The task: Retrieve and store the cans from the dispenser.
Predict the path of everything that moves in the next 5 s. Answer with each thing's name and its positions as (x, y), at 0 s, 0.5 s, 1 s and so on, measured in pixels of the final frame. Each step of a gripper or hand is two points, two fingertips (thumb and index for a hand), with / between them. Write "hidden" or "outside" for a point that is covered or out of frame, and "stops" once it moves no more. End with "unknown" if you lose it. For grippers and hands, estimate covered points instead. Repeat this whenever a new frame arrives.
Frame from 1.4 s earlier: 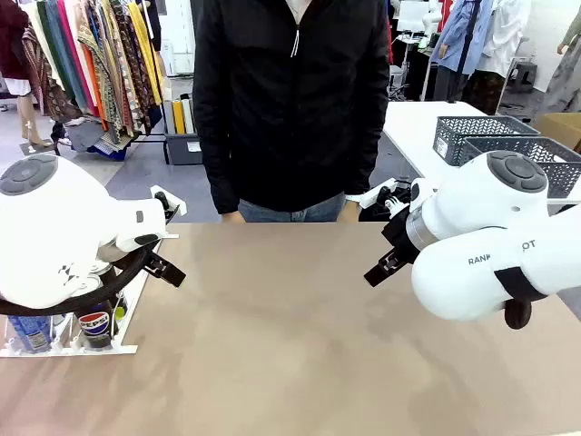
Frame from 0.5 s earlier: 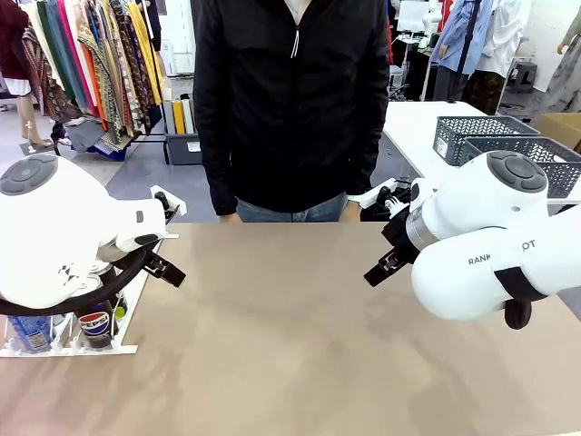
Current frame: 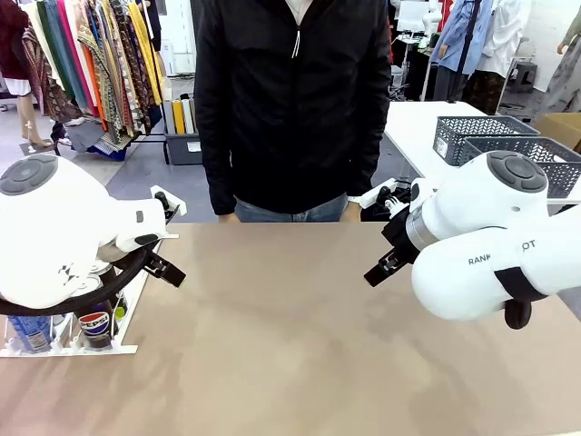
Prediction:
gray plastic basket: (525, 167) (525, 167) (525, 167) (525, 167) (525, 167) (515, 162) (485, 206) (453, 264) (445, 287) stops
hand on the left: (241, 234)/(235, 245) (278, 230)/(273, 241) (315, 226)/(310, 237) (387, 207)/(384, 218) (481, 179)/(483, 188) (501, 161)/(507, 169) (448, 183)/(452, 199) (389, 212)/(388, 238) (376, 228)/(375, 257) (355, 206)/(347, 239) (240, 229)/(235, 241)
hand on the right: (341, 225)/(347, 236) (356, 223)/(363, 230) (371, 220)/(379, 223) (405, 194)/(413, 197) (453, 154)/(458, 158) (456, 137)/(465, 134) (450, 170)/(466, 168) (450, 211)/(473, 214) (449, 228)/(473, 231) (450, 202)/(456, 217) (355, 220)/(363, 225)
robot's left gripper: (180, 284)/(150, 264) (194, 298)/(166, 278) (149, 248)/(132, 259) outside outside outside (42, 207)/(12, 230) (74, 254)/(31, 257) (76, 252)/(34, 256) (88, 276)/(40, 281) (104, 300)/(57, 303)
robot's right gripper: (400, 260)/(370, 282) (397, 272)/(366, 290) (425, 234)/(404, 214) outside outside stops

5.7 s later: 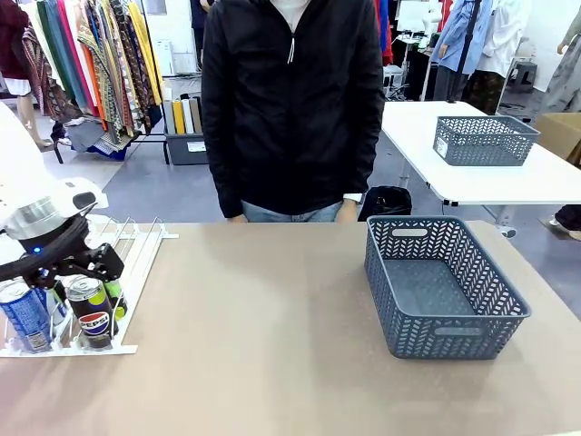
black Pepsi can: (93, 312) (93, 312) (85, 307) (59, 282) (29, 214) (31, 219) (115, 219) (248, 254) (276, 278) (278, 295) (278, 293)
black Pepsi can: (104, 289) (104, 289) (104, 291) (101, 299) (92, 312) stops
hand on the left: (249, 234)/(243, 246) (236, 238)/(231, 249) (243, 238)/(237, 249) (249, 240)/(243, 251) (269, 234)/(263, 245) (277, 234)/(271, 245) (277, 234)/(271, 245) outside outside outside outside
hand on the right: (337, 224)/(344, 233) (347, 223)/(354, 233) (345, 221)/(354, 230) (348, 220)/(356, 229) (368, 222)/(375, 232) (374, 222)/(381, 232) stops
robot's left gripper: (115, 294)/(68, 298) (108, 300)/(69, 302) (105, 301)/(73, 303) (76, 267)/(39, 270) (32, 194)/outside (35, 201)/outside (168, 206)/(135, 201) (287, 255)/(263, 242) (290, 289)/(267, 274) (291, 297)/(268, 281) (297, 277)/(262, 256)

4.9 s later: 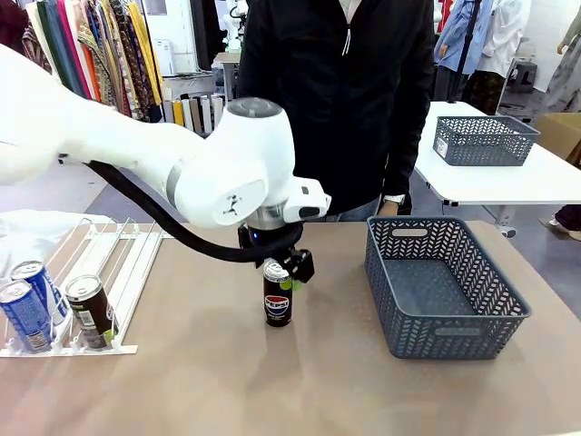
black Pepsi can: (278, 293) (278, 293) (278, 293) (278, 293) (369, 223) (437, 259) stops
hand on the left: outside (314, 206)/(313, 220) (305, 243)/(260, 257) (297, 285)/(275, 300) (373, 205)/(375, 218) (438, 228)/(454, 254) (384, 198)/(390, 216) (287, 198)/(278, 206) (236, 231)/(231, 242) (235, 236)/(229, 247) (233, 236)/(228, 247)
hand on the right: (378, 223)/(385, 233) (378, 223)/(385, 233) (379, 221)/(387, 231) (382, 216)/(390, 226) (385, 218)/(392, 228) (388, 216)/(395, 226) (376, 218)/(384, 228) (353, 220)/(361, 229) (339, 219)/(348, 227) stops
robot's left gripper: (296, 290)/(263, 268) (241, 198)/(199, 188) (59, 172)/(36, 195) outside outside outside (0, 208)/outside (63, 262)/(28, 265) (99, 269)/(59, 270) (104, 285)/(62, 284) (108, 302)/(68, 300)

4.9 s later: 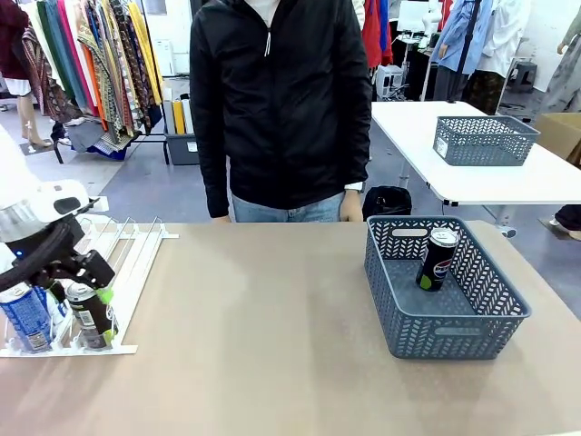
black Pepsi can: (92, 312) (92, 312) (93, 312) (90, 306) (47, 260) (9, 217) (46, 227) (219, 256) (259, 290) (290, 315) (286, 312)
hand on the left: (233, 236)/(228, 247) (233, 233)/(228, 244) (245, 237)/(240, 248) (269, 234)/(264, 245) (267, 233)/(262, 243) (272, 233)/(266, 243) (272, 233)/(266, 243) (270, 233)/(264, 243) outside outside outside
hand on the right: (341, 218)/(350, 224) (343, 219)/(351, 225) (349, 220)/(357, 228) (366, 223)/(373, 233) (372, 224)/(379, 234) stops
robot's left gripper: (107, 300)/(66, 298) (111, 306)/(71, 302) (104, 305)/(77, 302) (103, 303)/(76, 300) (55, 251)/(21, 249) outside (19, 204)/outside (229, 249)/(200, 242) (308, 299)/(283, 282) (303, 318)/(281, 299) (303, 314)/(274, 291)

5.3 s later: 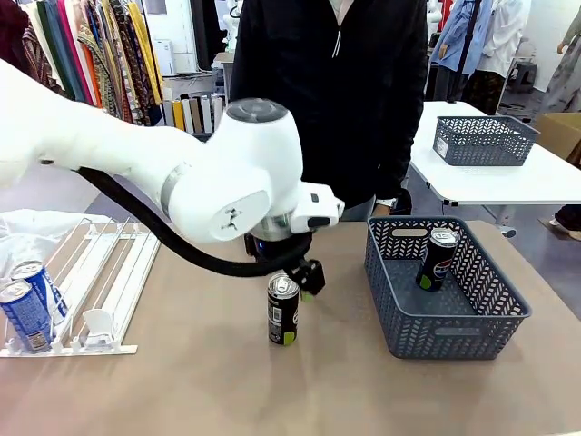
black Pepsi can: (283, 310) (283, 310) (283, 310) (316, 281) (382, 242) (406, 255) (406, 262) stops
hand on the left: outside outside (301, 261)/(273, 274) (327, 264)/(316, 280) (387, 220)/(390, 235) (410, 230)/(416, 245) (351, 205)/(349, 216) (281, 217)/(275, 228) (243, 234)/(237, 245) (272, 219)/(267, 229) (340, 208)/(334, 225)
hand on the right: (370, 225)/(378, 235) (372, 223)/(379, 233) (372, 218)/(381, 228) (373, 215)/(382, 225) (373, 216)/(382, 226) (370, 215)/(378, 224) (363, 217)/(371, 225) (351, 219)/(360, 225) (346, 219)/(354, 226) (367, 212)/(378, 219) (416, 213)/(433, 215)
robot's left gripper: (306, 296)/(271, 271) (216, 197)/(172, 194) outside outside outside outside outside (18, 287)/outside (25, 284)/outside (42, 296)/outside (45, 306)/outside

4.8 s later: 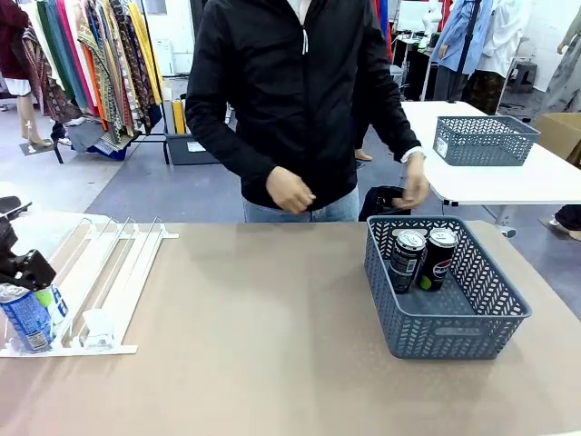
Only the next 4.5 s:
gray plastic basket: (445, 287) (445, 287) (463, 260) (522, 191) (524, 175) (524, 168) stops
black Pepsi can: (437, 259) (437, 259) (447, 233) (501, 184) (505, 171) (508, 165) stops
black Pepsi can: (406, 262) (406, 262) (420, 236) (497, 178) (495, 165) (495, 159) stops
blue Pocari Sweat can: (25, 316) (25, 316) (25, 315) (19, 305) (5, 269) (0, 245) (27, 233) (160, 231) (245, 258) (287, 295)
blue Pocari Sweat can: (41, 294) (41, 294) (41, 294) (40, 296) (30, 310) (26, 316) stops
hand on the left: (314, 196)/(310, 205) (379, 225)/(371, 253) (388, 207)/(394, 235) (496, 179)/(500, 190) (513, 169)/(516, 177) (471, 177)/(471, 187) (406, 194)/(402, 207) outside outside outside
hand on the right: (394, 202)/(408, 207) (449, 230)/(470, 228) (448, 199)/(468, 203) (468, 155)/(483, 149) (466, 146)/(475, 141) (440, 161)/(445, 163) (397, 191)/(401, 200) (352, 213)/(358, 221) (343, 222)/(350, 230) (356, 221)/(364, 227)
robot's left gripper: (46, 304)/outside (40, 309)/outside (35, 309)/(3, 312) (27, 300)/outside outside outside outside (137, 198)/(105, 202) (290, 275)/(264, 264) (295, 303)/(274, 287)

